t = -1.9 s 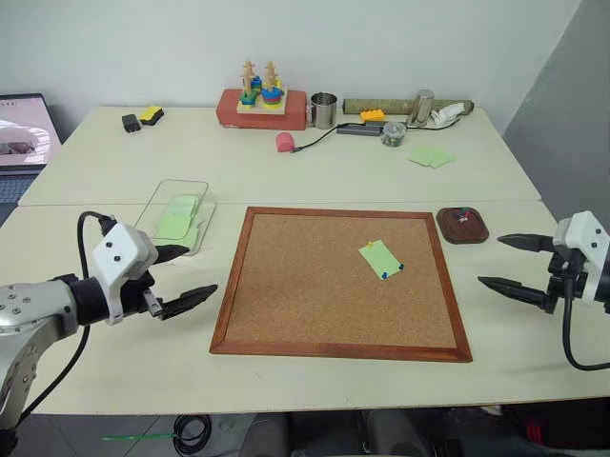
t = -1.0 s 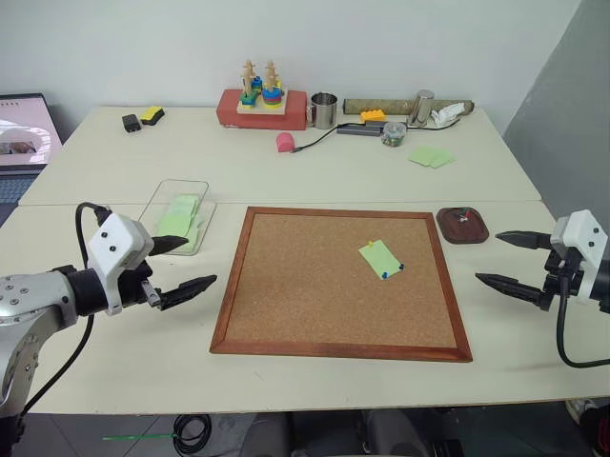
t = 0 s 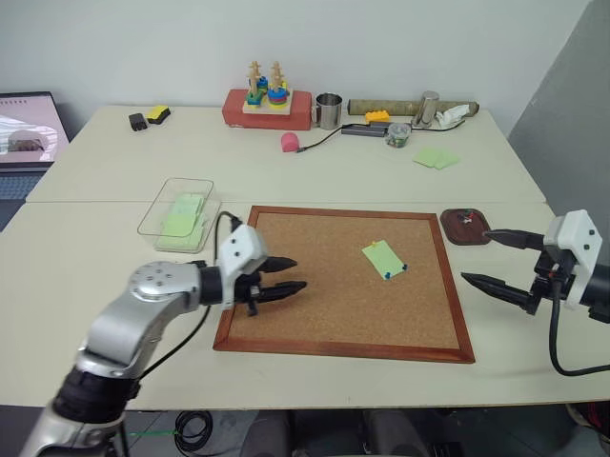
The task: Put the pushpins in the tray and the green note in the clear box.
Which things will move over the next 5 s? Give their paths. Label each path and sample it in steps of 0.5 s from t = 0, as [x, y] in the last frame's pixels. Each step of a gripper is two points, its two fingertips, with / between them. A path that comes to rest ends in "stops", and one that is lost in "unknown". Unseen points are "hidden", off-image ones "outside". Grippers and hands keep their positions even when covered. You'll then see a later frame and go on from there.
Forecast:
yellow pushpin: [374, 244] hidden [376, 245] [376, 245] hidden hidden hidden hidden hidden hidden [472, 223]
left gripper: [297, 263]/[307, 284] [327, 275]/[331, 283] [339, 280]/[340, 283] stops
right gripper: [482, 233]/[461, 274] [417, 224]/[394, 254] [385, 226]/[366, 250] [376, 237]/[369, 248] [373, 239]/[371, 244] [372, 231]/[369, 235] [433, 216]/[431, 220] [467, 218]/[464, 221] [458, 229]/[451, 238] [440, 241]/[429, 257] [422, 253]/[406, 276]

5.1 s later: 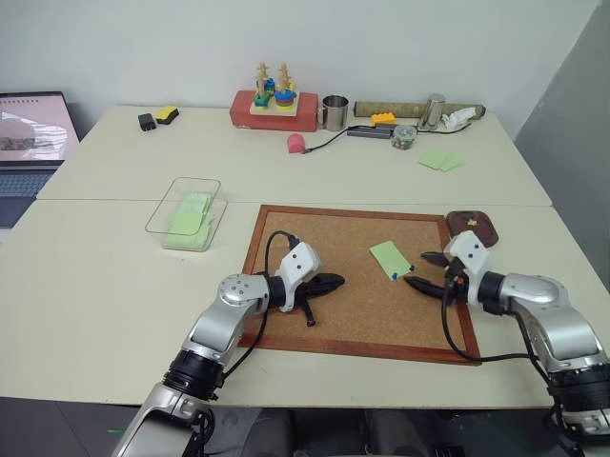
dark blue pushpin: [412, 268] hidden hidden hidden hidden hidden [473, 235] hidden hidden [473, 235] [473, 235]
blue pushpin: [395, 276] [394, 276] [394, 276] [393, 276] [389, 276] [386, 275] [387, 275] [386, 275] [386, 275] [386, 274] [383, 266]
green paper note: [392, 261] [390, 260] [389, 260] [387, 260] [383, 259] [380, 259] [380, 259] [380, 259] [380, 259] [380, 259] [377, 251]
right gripper: [420, 255]/[403, 278] [417, 254]/[406, 270] [414, 253]/[409, 261] [420, 245]/[418, 249] [447, 235]/[445, 239] [475, 224]/[465, 231] [497, 187]/[459, 208] [408, 247]/[387, 280] [395, 259]/[382, 279] [386, 270]/[383, 276] [383, 262]/[380, 268]

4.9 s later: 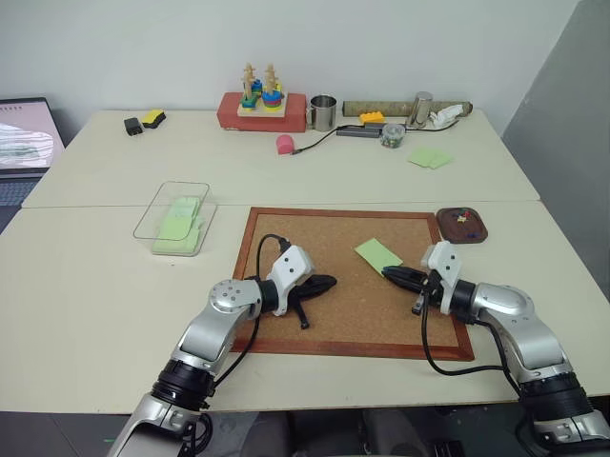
blue pushpin: [384, 271] [377, 247] [373, 227] [361, 232] [358, 227] [356, 223] hidden hidden hidden hidden hidden
green paper note: [378, 257] [372, 228] [368, 207] [353, 210] [347, 208] [340, 203] [339, 194] [306, 186] [253, 174] [199, 163] [177, 185]
left gripper: [336, 279]/[337, 282] [332, 271]/[335, 274] [339, 229]/[356, 231] [356, 209]/[363, 208] [351, 205]/[355, 206] [346, 201]/[348, 203] [345, 194]/[348, 196] [314, 186]/[317, 188] [260, 174]/[263, 177] [206, 163]/[209, 166] [178, 178]/[192, 190]
right gripper: [384, 268]/[381, 273] [378, 242]/[376, 248] [373, 224]/[370, 228] [361, 229]/[358, 234] [356, 224]/[354, 229] [383, 219]/[380, 224] [454, 219]/[451, 223] [447, 208]/[438, 222] [405, 186]/[391, 212] [362, 165]/[344, 203] [362, 173]/[347, 210]

